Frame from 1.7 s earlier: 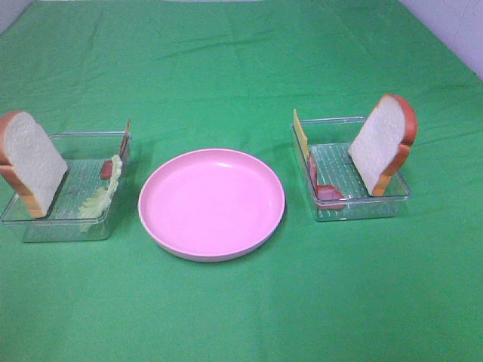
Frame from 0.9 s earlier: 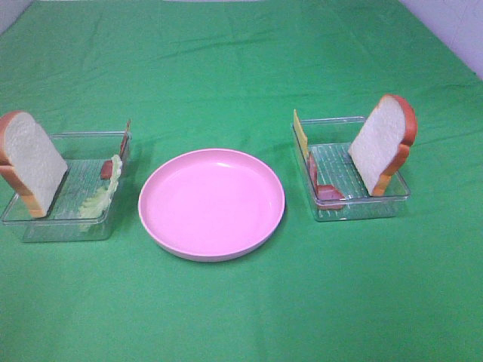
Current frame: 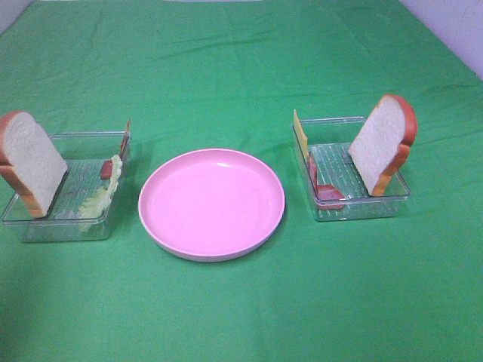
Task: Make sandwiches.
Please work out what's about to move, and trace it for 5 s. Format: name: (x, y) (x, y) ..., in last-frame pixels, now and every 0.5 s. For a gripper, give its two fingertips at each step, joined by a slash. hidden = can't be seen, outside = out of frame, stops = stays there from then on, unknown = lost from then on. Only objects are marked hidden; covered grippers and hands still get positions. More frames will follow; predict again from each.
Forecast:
white bread slice: (32, 164) (32, 164) (32, 164) (32, 164) (31, 157) (22, 82) (70, 80) (148, 128) (226, 175) (228, 188) (225, 190)
left gripper: outside outside (0, 136)/(51, 140) (1, 142)/(45, 144) (12, 140)/(32, 139) outside outside outside (207, 156)/(219, 152) (209, 170)/(221, 165) (195, 168)/(229, 158)

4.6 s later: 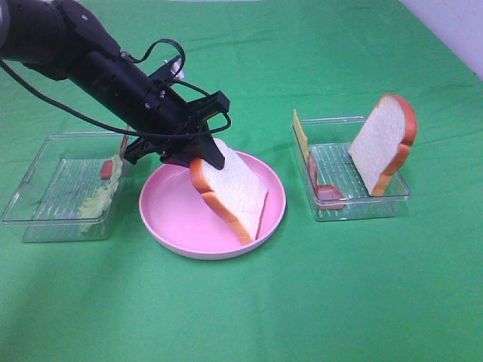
white bread slice: (229, 190) (224, 190) (211, 207) stops
pale green lettuce leaf: (103, 195) (103, 195) (103, 195) (103, 195) (103, 195) (103, 195) (103, 195) (103, 195) (103, 195) (103, 194) (115, 164)
left gripper: (210, 173)/(222, 168) (192, 167)/(231, 155) (160, 129)/(214, 121) (98, 87)/(160, 92) (89, 84)/(145, 90) (80, 129)/(137, 133) (69, 183)/(126, 189) (84, 190)/(127, 195) (102, 189)/(114, 191) (102, 191)/(110, 193) (109, 162)/(115, 162)

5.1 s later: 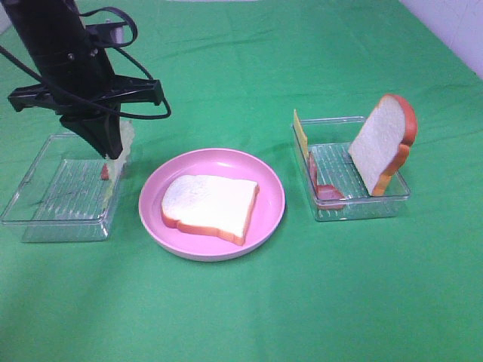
pale green lettuce leaf: (116, 160) (209, 153) (227, 181) (215, 194) (204, 201) stops
bacon strip: (118, 154) (118, 154) (118, 154) (118, 154) (118, 154) (118, 154) (118, 154) (118, 154) (118, 154) (117, 154) (126, 134)
left gripper: (109, 158)/(116, 158) (200, 150)/(207, 149) (205, 179)/(211, 179) (191, 188)/(197, 189) (162, 185)/(208, 193) (125, 128)/(182, 136) (92, 110)/(150, 117) (98, 134)/(151, 140) (108, 140)/(148, 144) (115, 140)/(134, 142) (129, 115)/(134, 115)

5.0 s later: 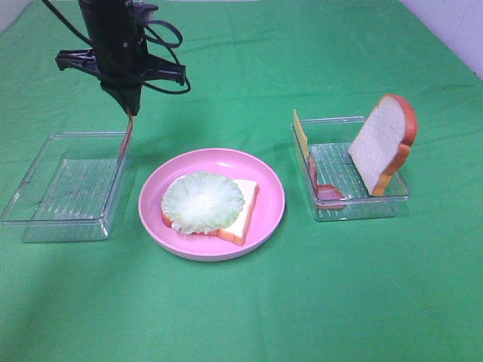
bacon strip: (126, 134) (212, 106) (263, 152) (237, 163) (218, 171) (210, 175) (198, 192) (186, 198) stops
left gripper: (129, 115)/(134, 115) (200, 85)/(207, 85) (255, 130)/(262, 131) (221, 146)/(227, 147) (195, 156)/(201, 156) (183, 160)/(189, 161) (173, 176)/(185, 178) (148, 166)/(205, 181) (131, 112)/(195, 130) (63, 13)/(142, 25) (0, 34)/(54, 44)

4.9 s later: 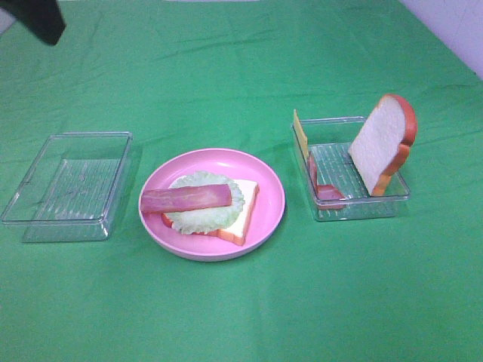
right gripper: outside outside outside outside outside (449, 122)/(452, 137) (392, 136)/(410, 145) (334, 150)/(369, 153) (300, 170)/(337, 169) (308, 168)/(325, 168) (313, 166)/(318, 167)

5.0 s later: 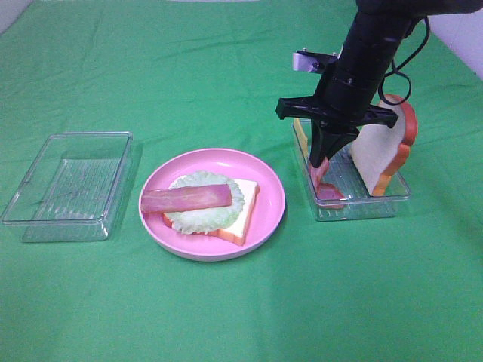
bacon strip: (325, 183) (323, 143) (247, 136) (160, 160) (181, 176) (206, 193) (214, 199) stops
right gripper: (313, 166)/(318, 167) (324, 123)/(330, 125) (252, 111)/(259, 115) (160, 138)/(166, 142) (185, 153)/(200, 154) (217, 168)/(241, 165) (228, 162)/(272, 155) (254, 125)/(297, 119) (284, 115)/(319, 112) (290, 142)/(315, 140) (300, 141)/(305, 140)

